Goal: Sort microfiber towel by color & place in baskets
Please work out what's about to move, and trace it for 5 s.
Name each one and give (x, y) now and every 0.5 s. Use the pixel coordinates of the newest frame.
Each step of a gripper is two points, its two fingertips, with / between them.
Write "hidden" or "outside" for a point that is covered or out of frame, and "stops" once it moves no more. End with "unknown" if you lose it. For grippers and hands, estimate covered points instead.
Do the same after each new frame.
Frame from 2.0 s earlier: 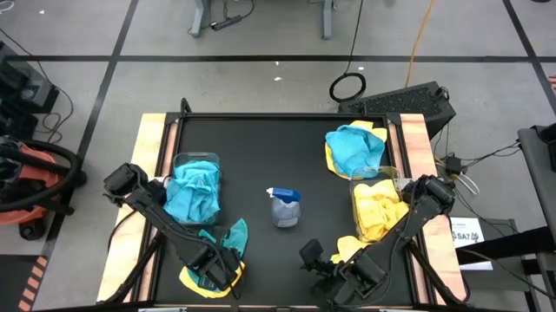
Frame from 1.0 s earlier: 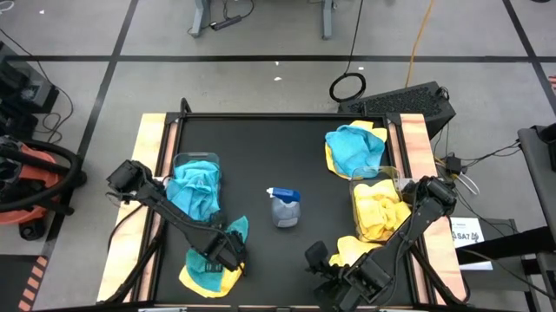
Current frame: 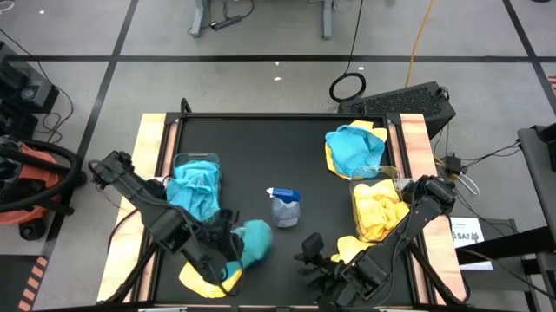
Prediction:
teal microfiber towel: (242, 247) (264, 264) (265, 268) (260, 276) (256, 284) (256, 286) (266, 269) (301, 230) (330, 199) (331, 192) (318, 191)
robot's left gripper: (244, 248)/(244, 248) (266, 259)/(266, 259) (266, 267)/(266, 267) (257, 277)/(257, 277) (263, 278)/(263, 278) (265, 276)/(265, 276) (270, 257)/(266, 263) (263, 244)/(258, 260) (258, 240)/(254, 255) (259, 230)/(258, 245) (271, 202)/(273, 220)
robot's right gripper: (298, 269)/(295, 256) (276, 264)/(274, 250) (267, 263)/(265, 249) (264, 276)/(260, 255) (259, 289)/(250, 260) (254, 285)/(249, 268) (263, 265)/(263, 265) (306, 229)/(306, 229) (342, 184)/(342, 183) (341, 183)/(341, 182) (327, 182)/(327, 181)

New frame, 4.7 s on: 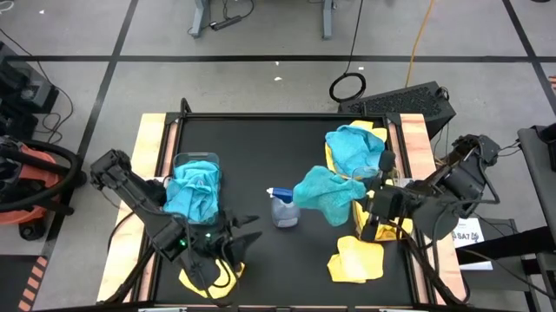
teal microfiber towel: (328, 192) (311, 190) (300, 186) (292, 183) (277, 176) (224, 170) (207, 174) (200, 181) stops
robot's left gripper: (260, 218)/(262, 233) (276, 185)/(279, 204) (291, 174)/(290, 202) (296, 172)/(295, 191) (279, 171)/(279, 173) (221, 162)/(221, 163) (204, 164)/(205, 165) (199, 178)/(199, 179) (196, 183)/(197, 183) (194, 177)/(199, 183) (189, 165)/(196, 174)
robot's right gripper: (337, 184)/(337, 184) (320, 180)/(320, 179) (297, 174)/(297, 174) (285, 177)/(285, 176) (296, 187)/(296, 173) (310, 193)/(310, 171) (315, 209)/(314, 186) (316, 215)/(315, 192) (318, 221)/(317, 197) stops

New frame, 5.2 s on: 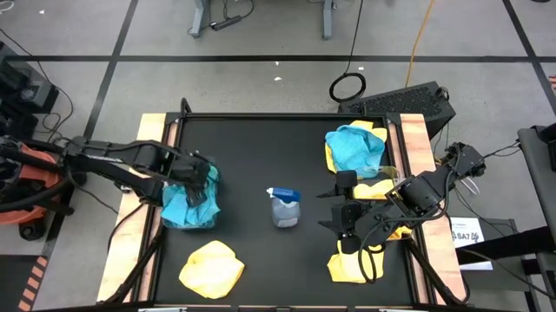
yellow microfiber towel: (212, 270) (212, 270) (212, 270) (212, 270) (220, 271) (241, 272) (283, 272) (302, 266) (304, 267) (307, 266) (318, 264)
robot's left gripper: (198, 176)/(203, 186) (215, 224)/(212, 236) (217, 255)/(213, 268) (214, 260)/(207, 285) (214, 267)/(210, 281) (233, 272)/(232, 273) (276, 267)/(276, 269) (302, 264)/(301, 265) (306, 269)/(305, 271) (309, 262)/(305, 270) (312, 250)/(305, 268)
robot's right gripper: (319, 221)/(317, 197) (319, 221)/(318, 197) (322, 227)/(320, 203) (324, 229)/(321, 205) (326, 231)/(324, 207) (330, 239)/(327, 215) (334, 269)/(326, 246) (317, 277)/(309, 263) (308, 265)/(303, 254) (305, 262)/(304, 261) (315, 258)/(315, 258)

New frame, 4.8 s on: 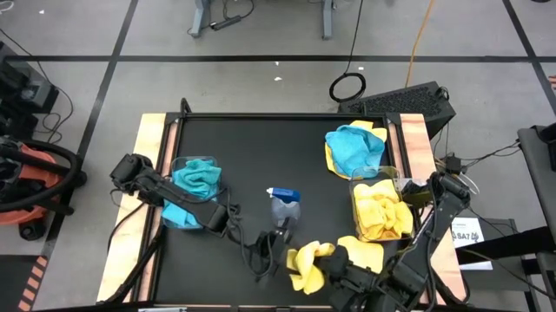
yellow microfiber towel: (309, 266) (330, 260) (350, 253) (362, 241) (372, 227) (382, 212) (380, 208) (378, 204) (376, 200) stops
robot's left gripper: (311, 256)/(304, 272) (309, 242)/(304, 259) (305, 242)/(300, 259) (305, 244)/(300, 260) (307, 244)/(301, 260) (309, 242)/(304, 258) (311, 239)/(306, 255) (311, 239)/(306, 255) (313, 239)/(308, 256) (313, 239)/(308, 256) (314, 235)/(310, 251)
robot's right gripper: (309, 261)/(309, 261) (327, 250)/(327, 250) (352, 250)/(352, 250) (377, 226)/(377, 226) (386, 214)/(386, 213) (386, 205)/(386, 205) (385, 187)/(385, 187) (387, 189)/(387, 189) (384, 188)/(384, 188) (382, 189)/(382, 188) (382, 194)/(382, 184)

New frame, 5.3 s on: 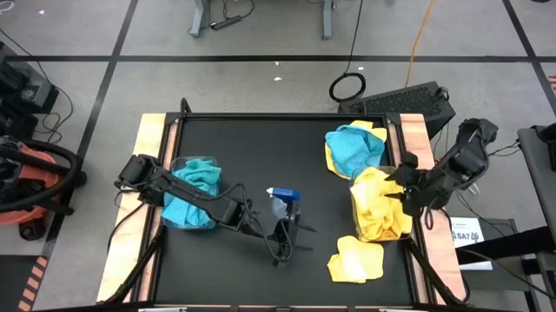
yellow microfiber towel: (356, 260) (356, 260) (356, 260) (356, 260) (355, 260) (355, 260) (351, 262) (348, 261) (360, 244) (375, 238) (382, 234)
robot's right gripper: (384, 195)/(384, 181) (381, 196)/(381, 184) (370, 226)/(369, 217) (359, 256)/(354, 242) (357, 271)/(350, 254) (353, 267)/(347, 255) (348, 271)/(348, 270) (350, 264)/(350, 264) (365, 243)/(364, 243) (379, 235)/(379, 234) (390, 233)/(390, 232)

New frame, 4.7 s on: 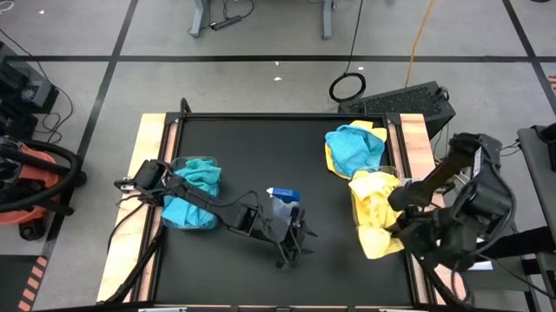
yellow microfiber towel: (381, 236) (384, 234) (387, 231) (386, 226) (381, 218) (380, 218) (380, 218) (380, 218) (384, 218) stops
robot's left gripper: (317, 237)/(313, 253) (334, 217)/(332, 234) (339, 233)/(332, 250) (325, 265)/(314, 280) (322, 255)/(314, 270) (323, 252)/(316, 268) (323, 252)/(316, 268) (325, 255)/(318, 271) (322, 221)/(314, 236) (307, 158)/(306, 176) (308, 151)/(309, 167)
robot's right gripper: (383, 233)/(383, 232) (389, 231)/(389, 230) (391, 231)/(391, 231) (392, 226)/(392, 226) (389, 217)/(389, 217) (385, 223)/(385, 223) (385, 225)/(384, 220) (387, 231)/(384, 220) (385, 215)/(380, 202) (381, 187)/(380, 173) (366, 159)/(371, 146)

